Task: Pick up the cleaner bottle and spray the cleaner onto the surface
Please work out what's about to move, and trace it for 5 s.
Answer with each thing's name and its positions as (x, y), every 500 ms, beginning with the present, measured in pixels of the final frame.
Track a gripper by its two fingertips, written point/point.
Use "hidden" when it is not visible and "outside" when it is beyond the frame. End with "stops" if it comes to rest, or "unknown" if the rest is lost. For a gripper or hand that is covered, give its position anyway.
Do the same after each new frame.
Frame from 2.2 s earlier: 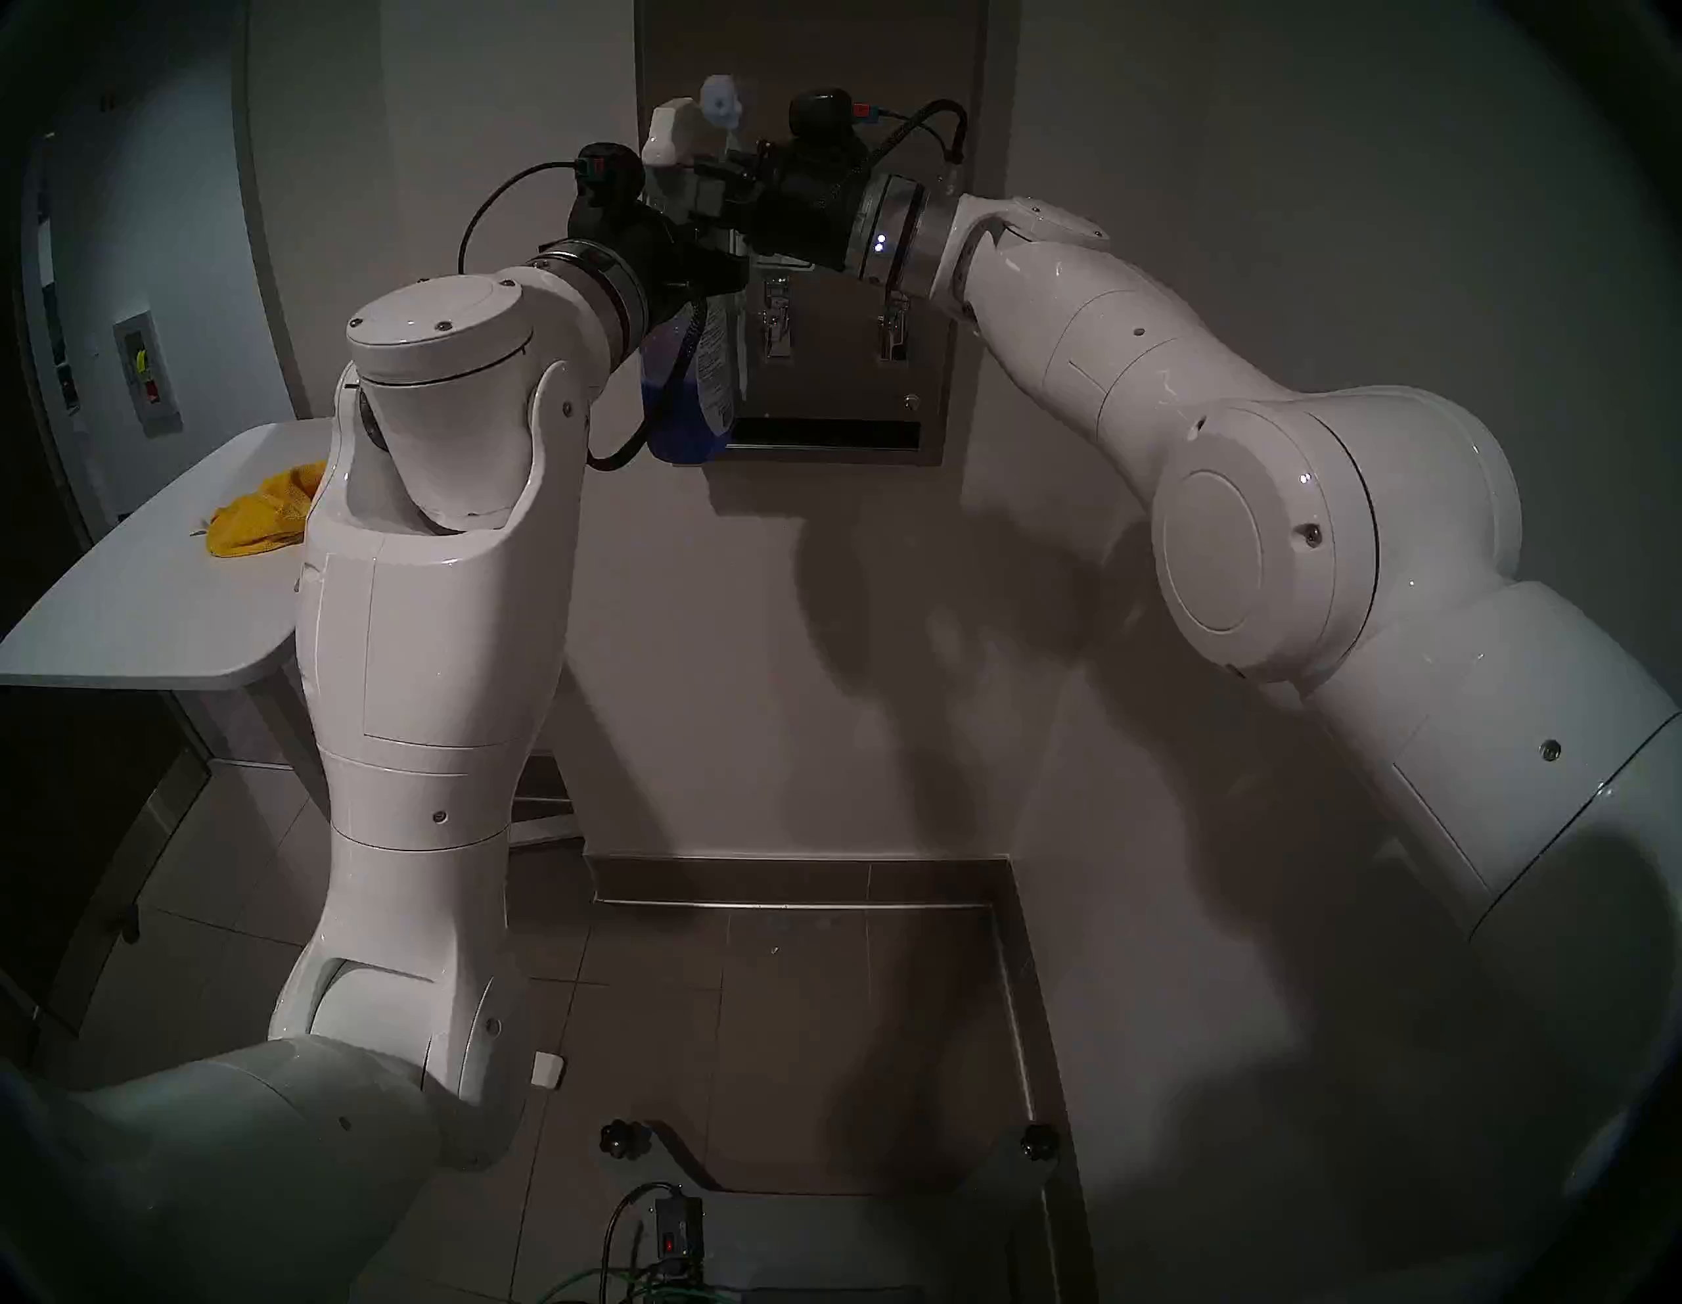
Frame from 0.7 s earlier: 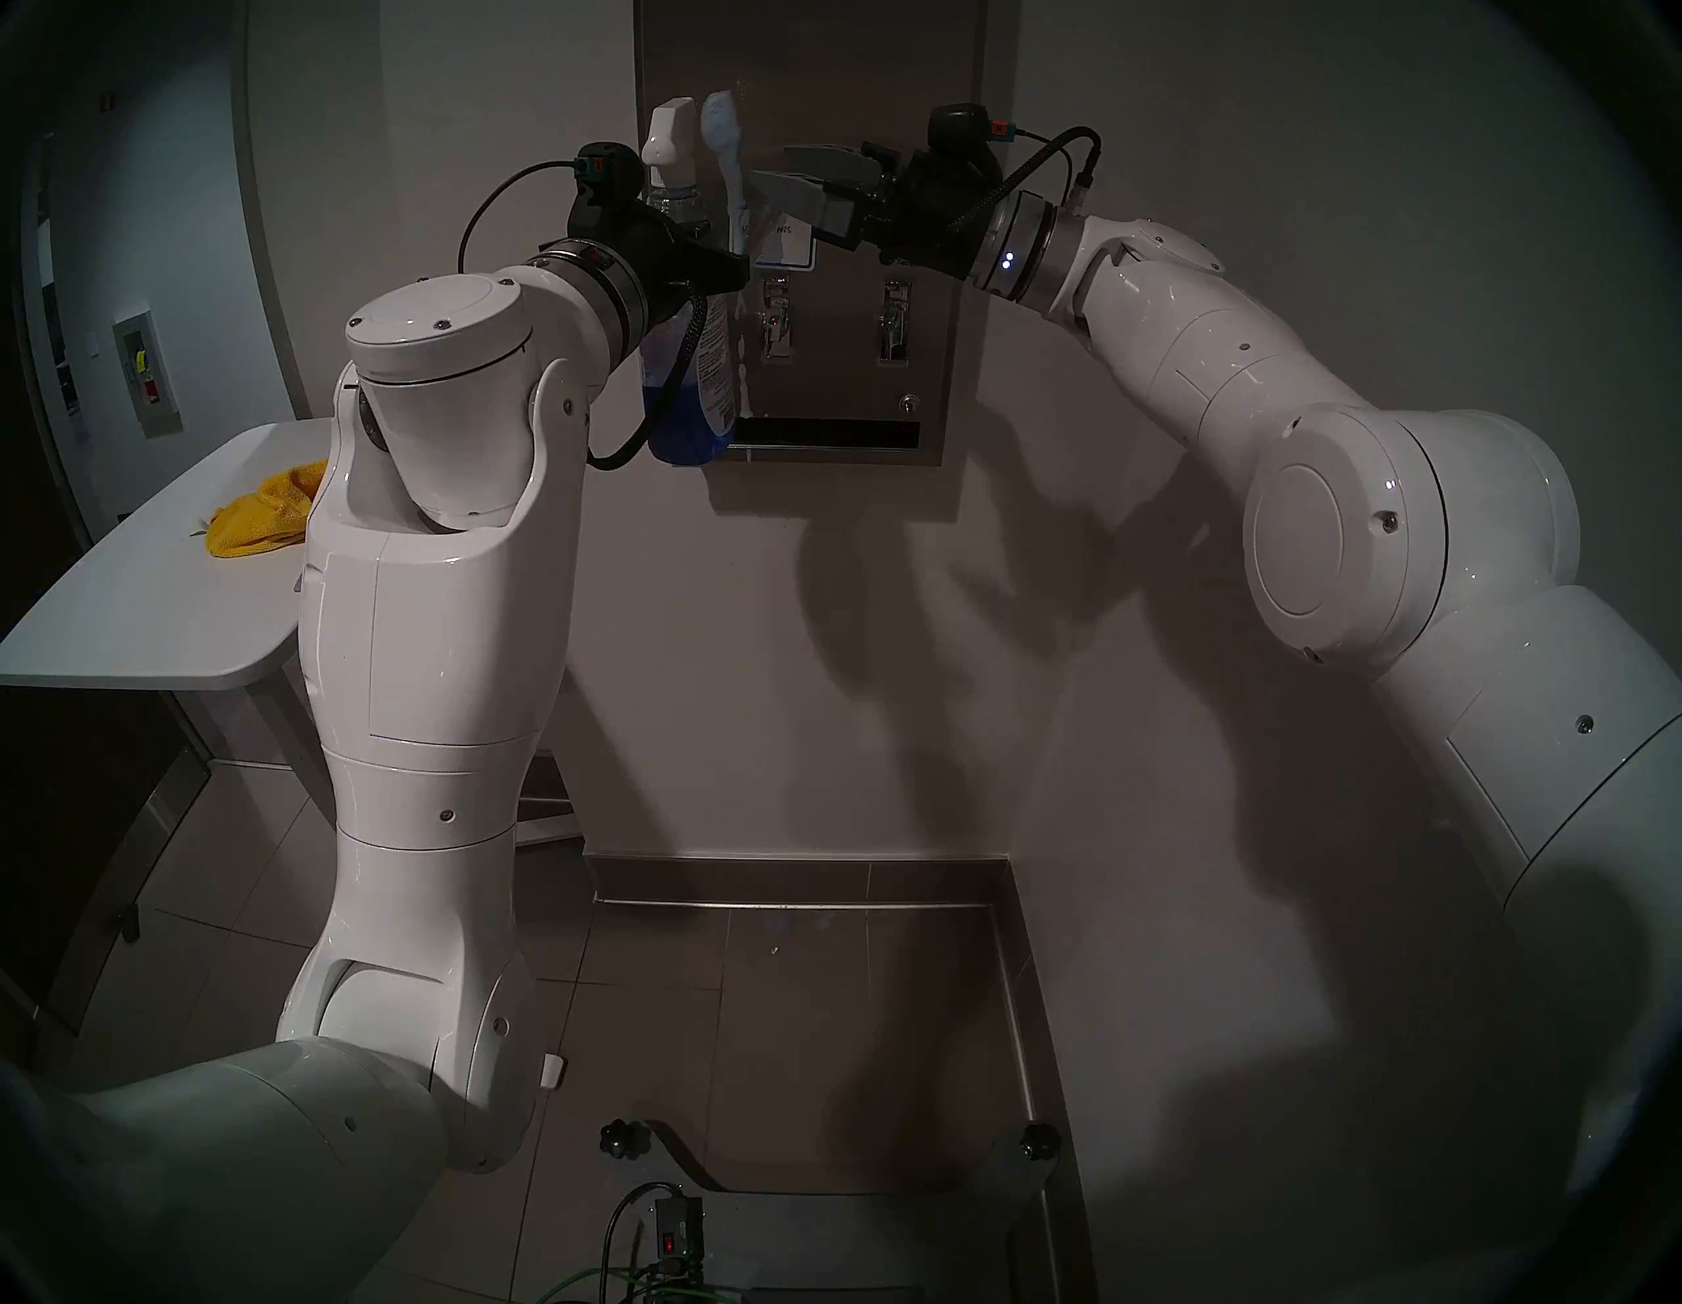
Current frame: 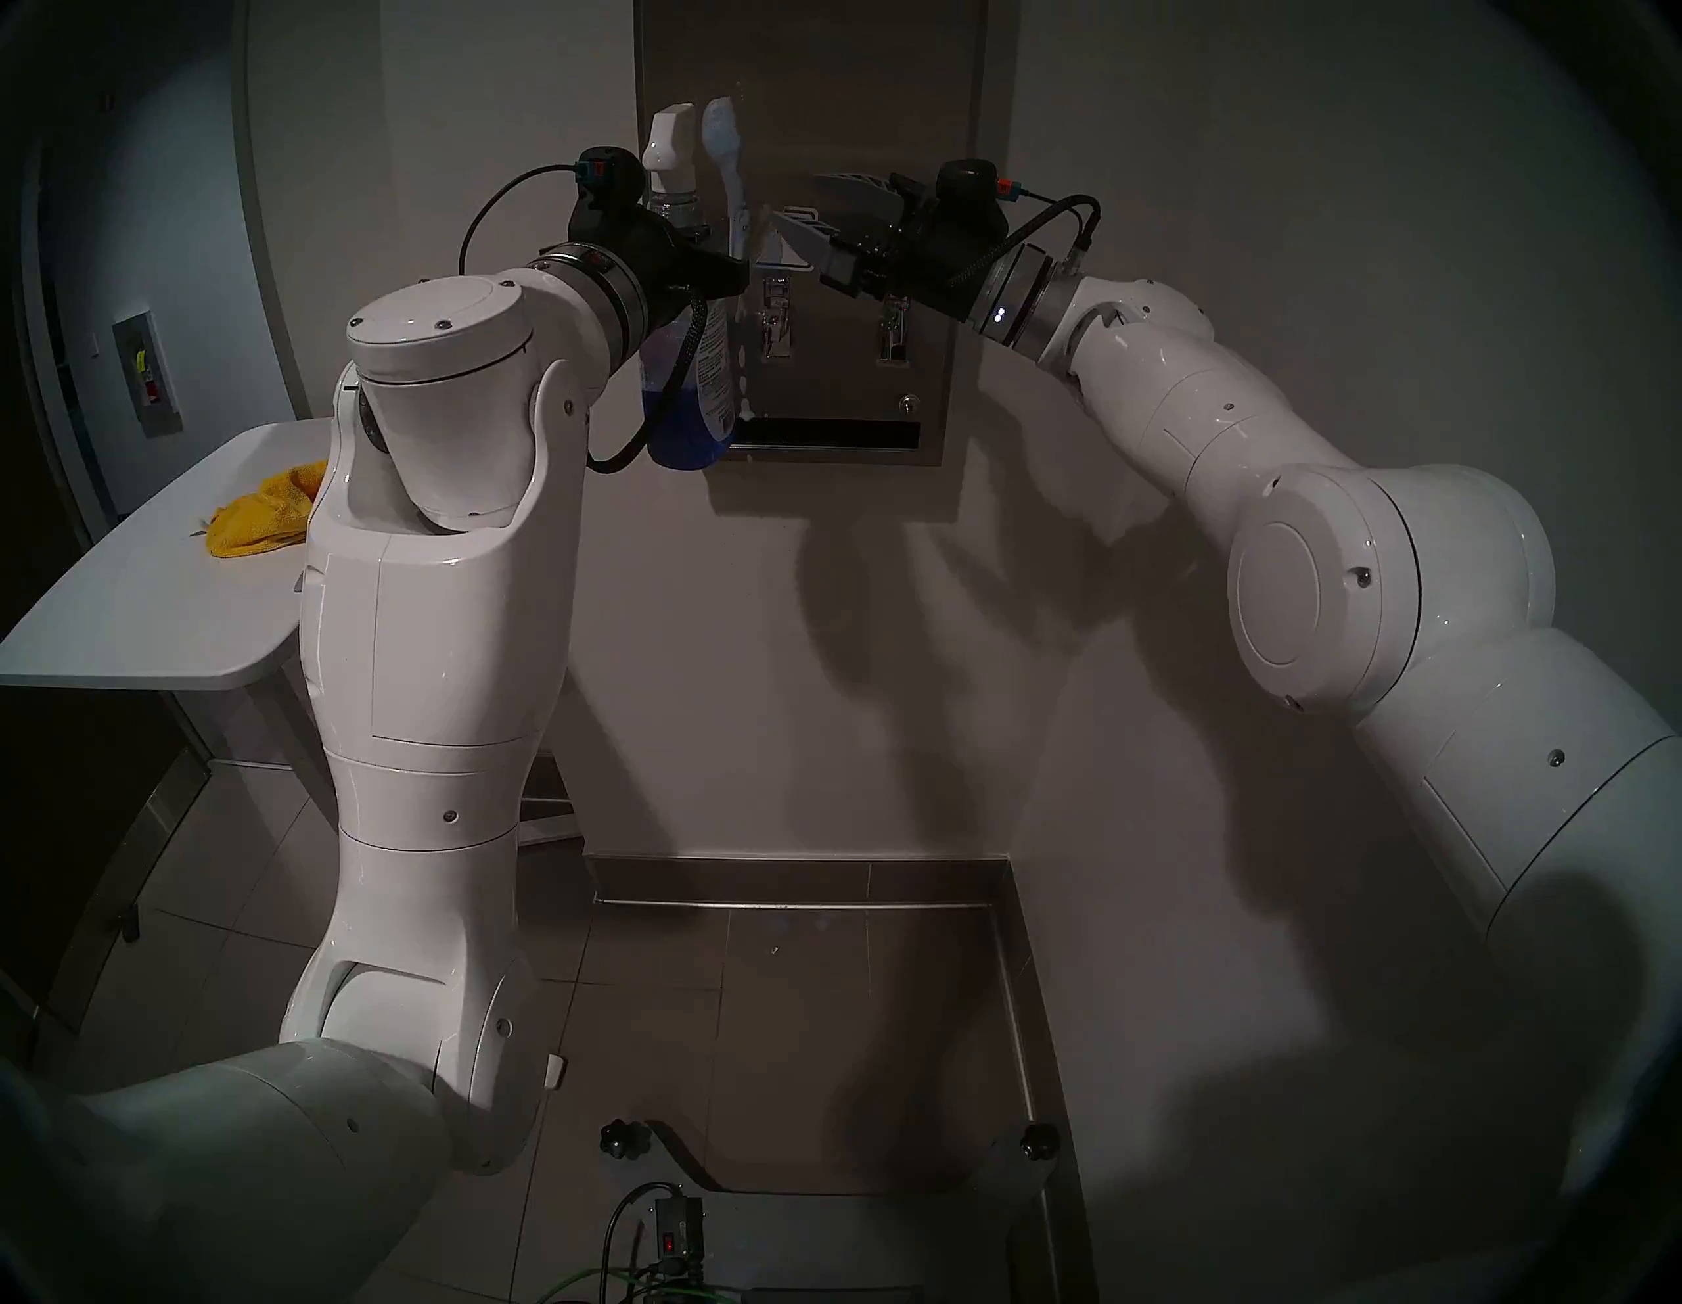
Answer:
spray bottle with blue cleaner: (686, 313) (686, 321) (686, 324) (686, 326) (686, 327) (686, 331) (686, 342) (685, 355) (684, 368) (665, 372) (620, 361)
robot's left gripper: (656, 232)/(691, 235) (657, 240)/(692, 243) (658, 245)/(692, 248) (658, 246)/(692, 249) (657, 245)/(691, 247) (658, 248)/(691, 251) (659, 263)/(692, 266) (661, 285)/(694, 288) (662, 297)/(695, 300) (661, 299)/(694, 302) (629, 286)/(663, 289)
robot's right gripper: (861, 191)/(825, 229) (879, 207)/(837, 251) (859, 137)/(815, 195) (881, 17)/(825, 79) (876, 2)/(820, 69) (842, 178)/(796, 249) (878, 274)/(829, 336) (912, 380)/(858, 431) (961, 456)/(901, 496) (968, 540)/(904, 575) (969, 586)/(898, 620)

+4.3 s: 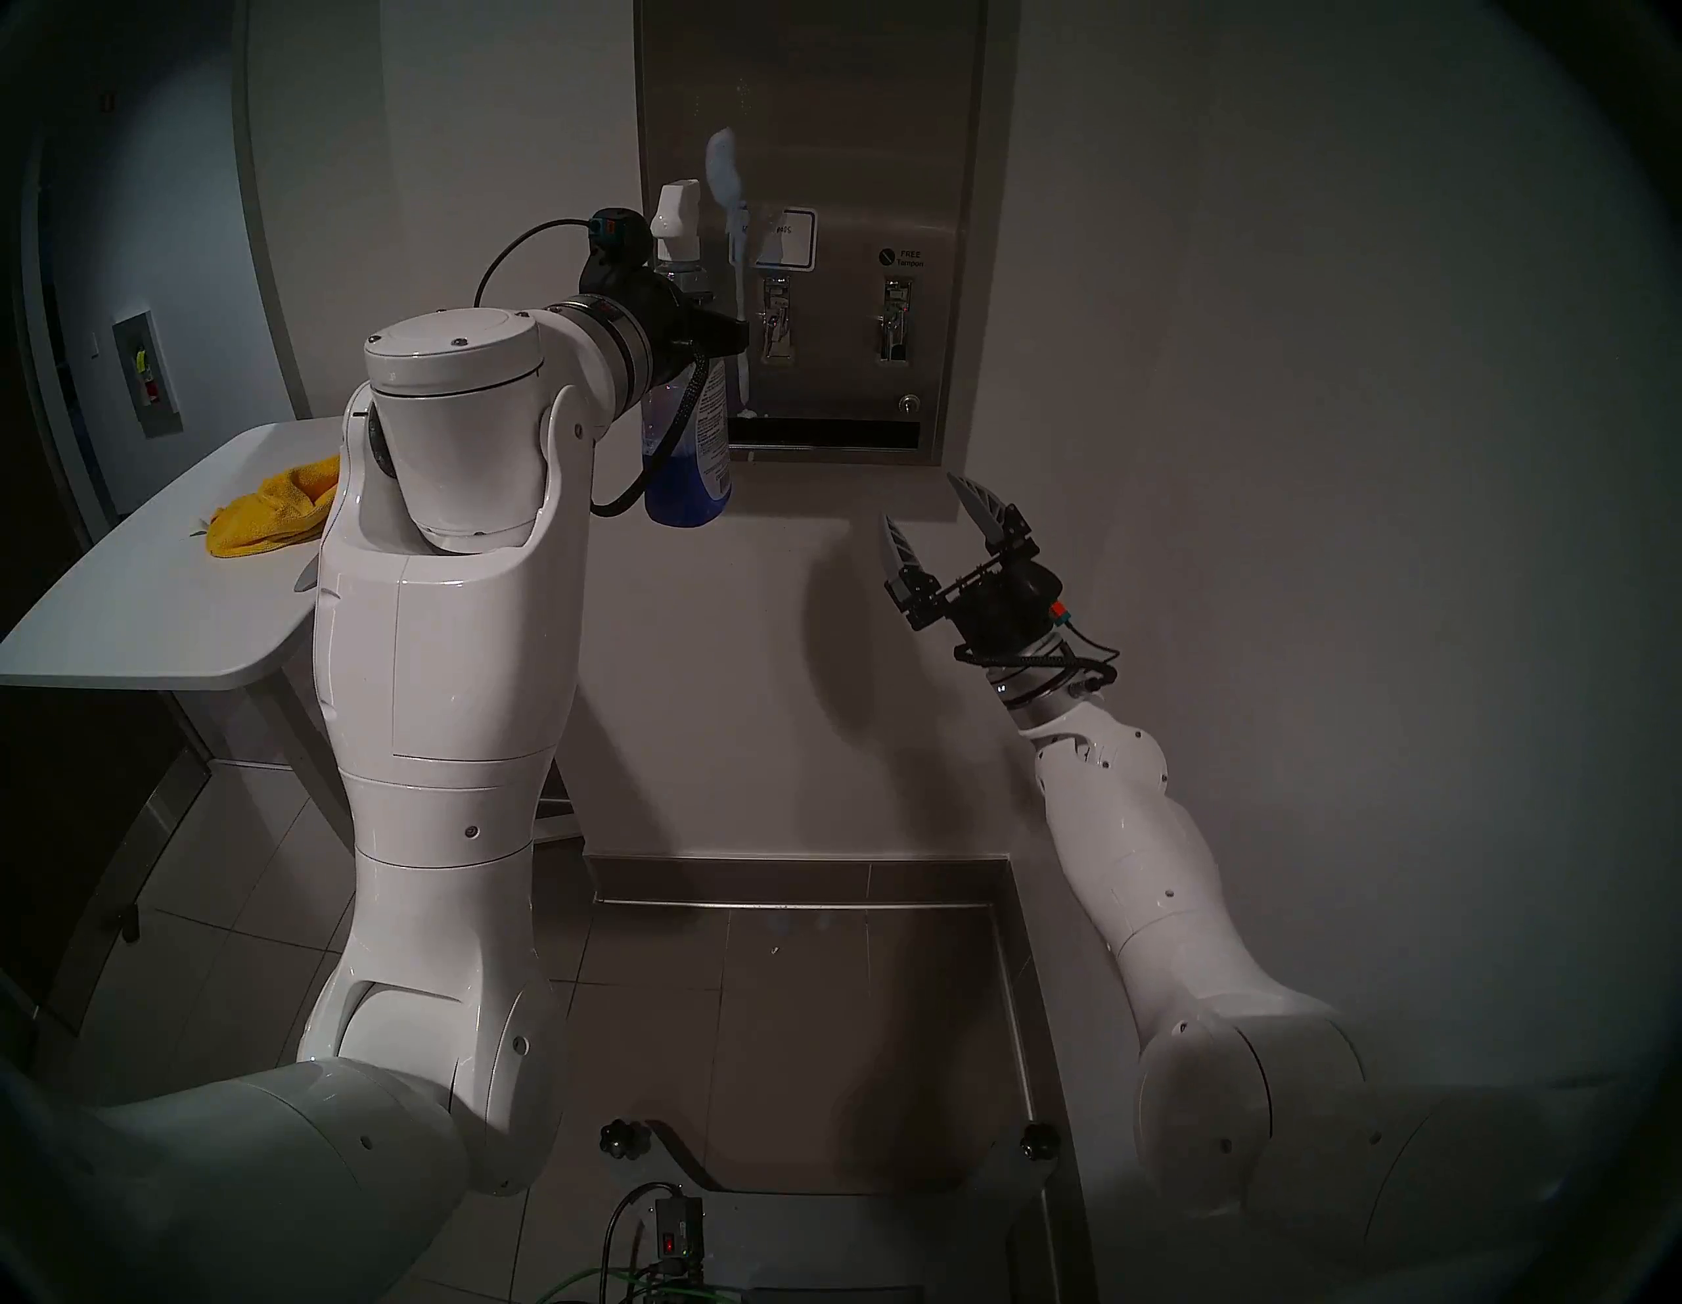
spray bottle with blue cleaner: (683, 376) (638, 365) (594, 354) (528, 336) (468, 315) (415, 342) (307, 368) (237, 416) (213, 450) (200, 479) (195, 495)
robot's left gripper: (661, 299)/(695, 302) (650, 294)/(684, 297) (593, 277)/(627, 279) (482, 254)/(519, 254) (426, 231)/(465, 230) (370, 257)/(409, 255) (255, 287)/(292, 279) (188, 329)/(220, 318) (169, 396)/(199, 384) (150, 425)/(177, 413) (147, 424)/(174, 412)
robot's right gripper: (972, 509)/(910, 545) (964, 574)/(896, 608) (970, 597)/(895, 634) (962, 622)/(883, 670) (1002, 586)/(922, 632) (992, 589)/(915, 634) stops

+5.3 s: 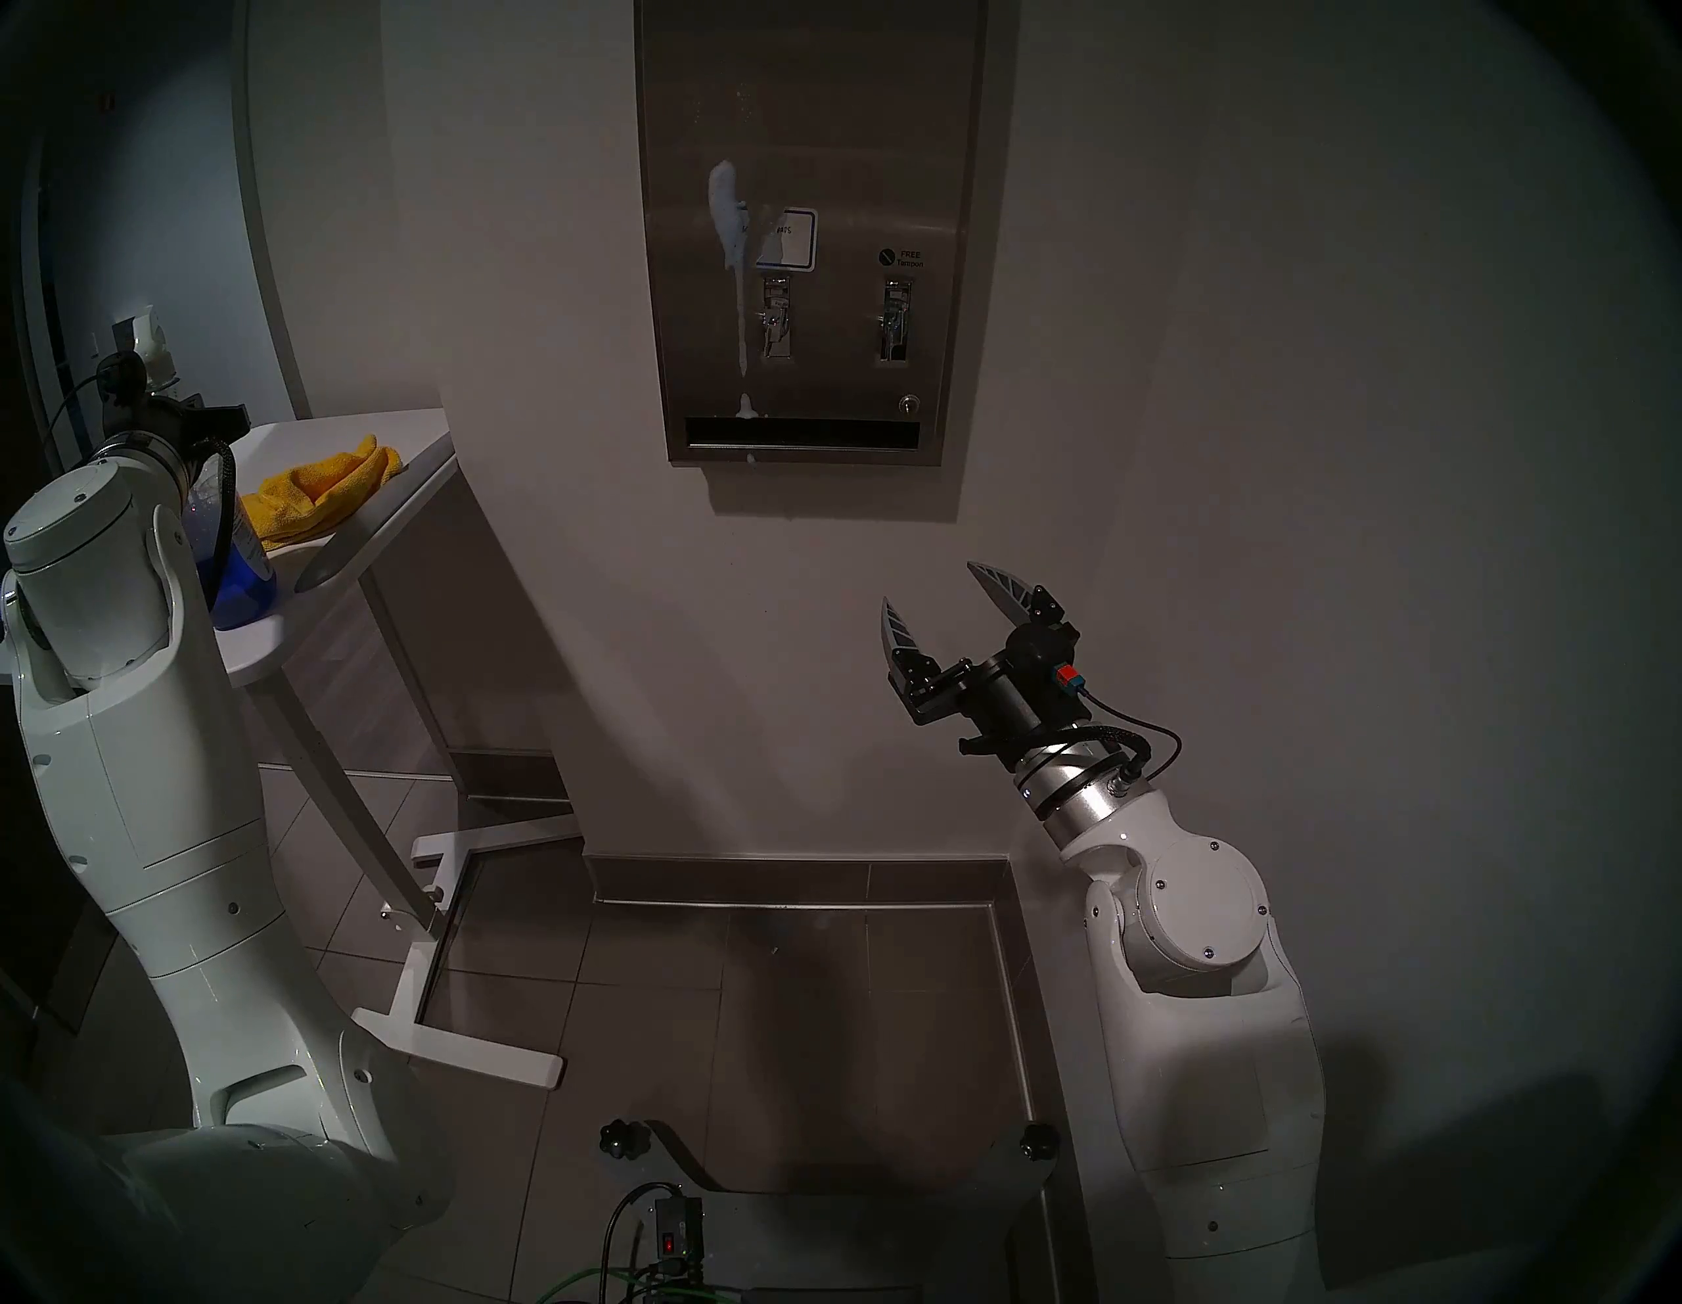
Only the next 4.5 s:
robot's left gripper: (151, 422)/(177, 410) (144, 414)/(176, 397) (130, 410)/(200, 370) (143, 366)/(211, 327) outside/(205, 258) (296, 179)/(392, 158) (505, 286)/(605, 281) (566, 441)/(659, 434) (569, 475)/(661, 468) unknown

